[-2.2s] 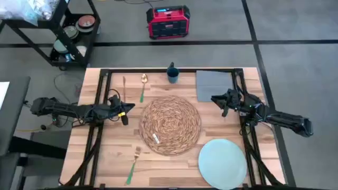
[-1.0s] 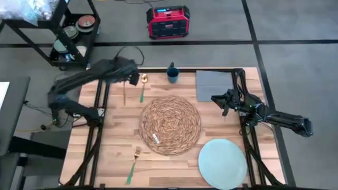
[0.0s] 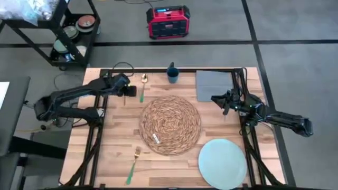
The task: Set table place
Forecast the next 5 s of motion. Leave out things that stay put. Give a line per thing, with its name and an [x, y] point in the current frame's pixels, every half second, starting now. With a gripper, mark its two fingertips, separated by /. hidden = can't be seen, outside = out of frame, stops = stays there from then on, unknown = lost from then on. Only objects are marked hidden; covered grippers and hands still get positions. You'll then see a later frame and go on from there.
copper knife: [124, 90] [124, 90] [124, 90] [124, 90] [124, 91] [124, 90] [126, 89] [137, 93] [159, 105] [173, 115] [179, 121]
left gripper: [121, 93]/[129, 93] [121, 95]/[129, 95] [121, 96]/[128, 97] [122, 95]/[127, 95] [122, 95]/[124, 95] [121, 95]/[124, 96] [122, 94]/[124, 95] [133, 99]/[135, 100] [155, 113]/[157, 114] [168, 123]/[171, 124] [176, 128]/[178, 129]

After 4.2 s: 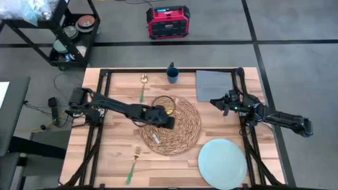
copper knife: [170, 111] [175, 117] [181, 123] [184, 127] stops
left gripper: [164, 119]/[167, 120] [171, 125]/[174, 126] [178, 130]/[181, 131] [183, 134]/[186, 135] [184, 134]/[186, 135] [184, 134]/[186, 135] [183, 134]/[186, 135] [181, 133]/[187, 134] [181, 133]/[187, 134] [180, 126]/[186, 127] [161, 110]/[168, 110]

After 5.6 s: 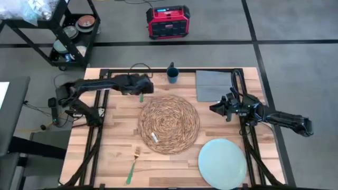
gold spoon with green handle: [143, 87] [143, 87] [143, 87] [144, 87] [146, 90] [159, 99] [180, 118] [190, 118] [191, 120] [191, 122] [190, 123]
left gripper: [139, 90]/[148, 90] [140, 85]/[148, 85] [140, 85]/[147, 85] [143, 86]/[147, 86] [145, 89]/[147, 89] [158, 98]/[160, 98] [179, 117]/[181, 117] [189, 117]/[192, 117] [190, 119]/[192, 119] [190, 121]/[192, 121] [189, 122]/[192, 122]

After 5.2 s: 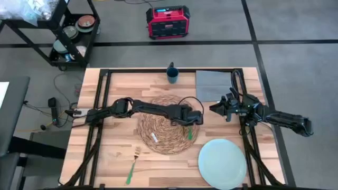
left gripper: [189, 122]/[192, 122] [189, 122]/[193, 122] [191, 117]/[199, 117] [194, 111]/[202, 111] [194, 110]/[201, 110] [194, 113]/[201, 113] [190, 108]/[196, 107] [182, 97]/[186, 93] [176, 92]/[180, 88] stops
right gripper: [209, 109]/[210, 107] [209, 109]/[210, 107] [209, 109]/[210, 107] [209, 109]/[210, 107] [209, 109]/[209, 107] [208, 109]/[209, 107] [208, 109]/[208, 106] [206, 109]/[207, 107] [203, 112]/[204, 110] [199, 115]/[199, 113] [196, 114]/[197, 112]

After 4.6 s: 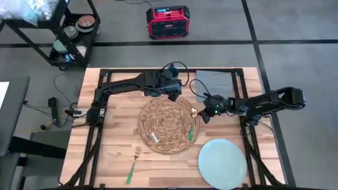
left gripper: [176, 92]/[180, 88] [176, 93]/[180, 89] [176, 93]/[180, 89] [176, 93]/[180, 89] [176, 93]/[180, 89] [176, 93]/[180, 89] [177, 87]/[180, 82] [174, 82]/[178, 79] [172, 84]/[176, 81] [172, 85]/[176, 82] [169, 80]/[174, 78]
right gripper: [198, 115]/[199, 112] [196, 114]/[196, 112] [196, 112]/[197, 110] [196, 111]/[197, 110] [195, 111]/[195, 109] [192, 111]/[192, 109] [204, 91]/[204, 89] [217, 77]/[217, 74] [216, 73]/[217, 70] [212, 81]/[213, 78] [207, 78]/[207, 75]

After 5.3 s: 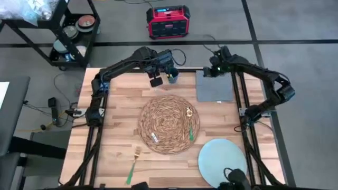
left gripper: [168, 77]/[172, 75] [147, 55]/[151, 53] [137, 108]/[140, 105] [146, 147]/[148, 144] [150, 139]/[151, 136] [148, 138]/[150, 134] [145, 128]/[147, 125] [143, 118]/[145, 115] [144, 119]/[145, 116] [141, 121]/[142, 118] [138, 122]/[140, 119]
right gripper: [203, 76]/[204, 73] [198, 73]/[197, 71] [199, 77]/[199, 76] [200, 79]/[200, 77] [203, 77]/[202, 75] [195, 74]/[195, 72] [186, 75]/[184, 72] [186, 67]/[183, 64] [182, 71]/[179, 68] [179, 72]/[175, 69] [175, 72]/[172, 68]

